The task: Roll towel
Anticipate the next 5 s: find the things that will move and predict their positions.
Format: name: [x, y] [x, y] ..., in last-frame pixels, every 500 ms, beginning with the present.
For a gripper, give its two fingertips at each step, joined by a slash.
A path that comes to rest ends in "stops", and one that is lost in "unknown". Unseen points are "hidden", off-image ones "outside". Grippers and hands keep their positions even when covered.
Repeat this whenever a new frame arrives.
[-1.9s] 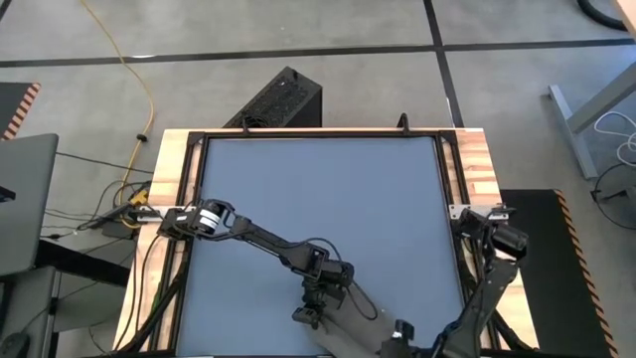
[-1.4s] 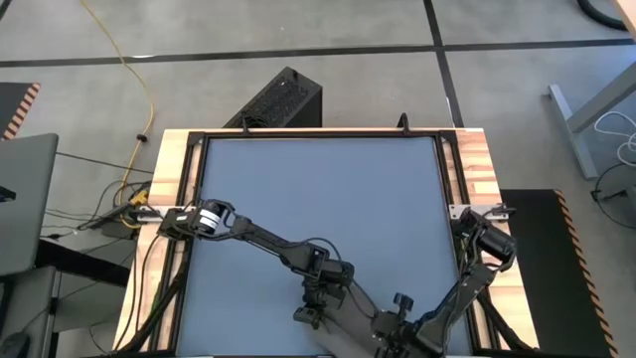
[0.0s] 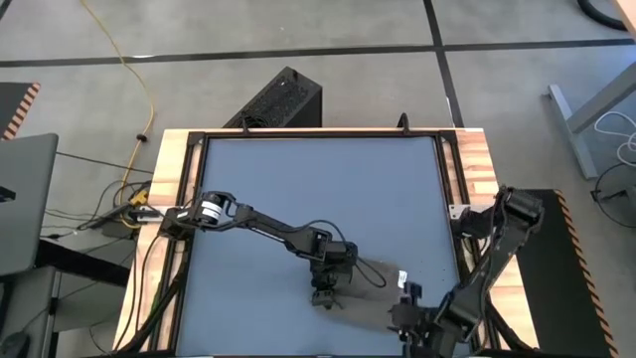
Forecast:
gray towel: [362, 295] [363, 295] [365, 295] [372, 293] [389, 292] [395, 292] [399, 291] [399, 291] [397, 289] [377, 299] [351, 317]
robot's left gripper: [331, 305]/[331, 306] [330, 307]/[330, 308] [328, 298]/[327, 300] [321, 296]/[319, 299] [350, 304]/[347, 309] [357, 288]/[347, 303] [363, 280]/[355, 296] [369, 274]/[361, 288] [365, 284]/[358, 295] [338, 292]/[338, 294] [300, 333]/[299, 334]
robot's right gripper: [386, 326]/[387, 310] [375, 328]/[377, 315] [388, 329]/[389, 326] [394, 326]/[396, 323] [403, 326]/[405, 324] [404, 325]/[405, 322] [403, 327]/[405, 325] [404, 327]/[405, 325] [405, 326]/[407, 324] [399, 318]/[401, 316] [378, 350]/[382, 336]

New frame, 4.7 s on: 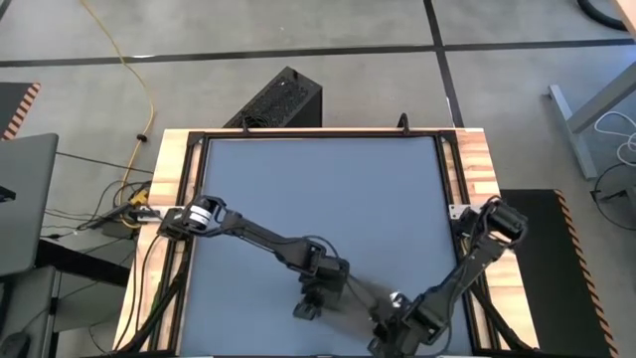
gray towel: [359, 310] [346, 322] [340, 318] [339, 310] [343, 308] [348, 307] [353, 306] [350, 304] [353, 303] [335, 292] [298, 269]
robot's left gripper: [317, 310]/[317, 311] [303, 329]/[302, 331] [315, 305]/[315, 306] [318, 296]/[318, 300] [316, 277]/[314, 283] [328, 292]/[324, 300] [326, 279]/[325, 282] [327, 284]/[326, 285] [328, 288]/[327, 290] [310, 309]/[309, 309] [276, 312]/[276, 312]
robot's right gripper: [381, 334]/[384, 329] outside/[384, 344] [354, 352]/[353, 335] [359, 328]/[361, 322] [365, 318]/[366, 317] [367, 317]/[367, 317] [371, 316]/[373, 313] [366, 331]/[368, 325] [372, 313]/[373, 311] [364, 282]/[364, 281] [311, 252]/[311, 251]

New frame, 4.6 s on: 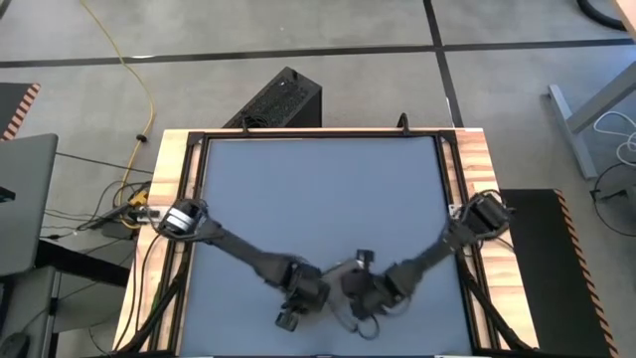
gray towel: [332, 289] [289, 264] [287, 262] [275, 259] [254, 283] [251, 282] [242, 277] stops
robot's left gripper: [303, 312]/[303, 313] [273, 310]/[273, 310] [287, 281]/[287, 281] [270, 267]/[270, 267] [269, 289]/[269, 289] [267, 265]/[267, 265] [240, 257]/[240, 257] [255, 246]/[255, 246] [277, 225]/[277, 225] [258, 208]/[258, 208] [253, 208]/[253, 208]
robot's right gripper: [353, 277]/[353, 276] [305, 248]/[304, 247] [325, 260]/[325, 259] [368, 289]/[367, 289] [373, 298]/[373, 297] [373, 301]/[372, 300] [370, 296]/[370, 295] [360, 290]/[360, 289] [376, 231]/[376, 230] [382, 202]/[382, 201] [384, 203]/[384, 202]

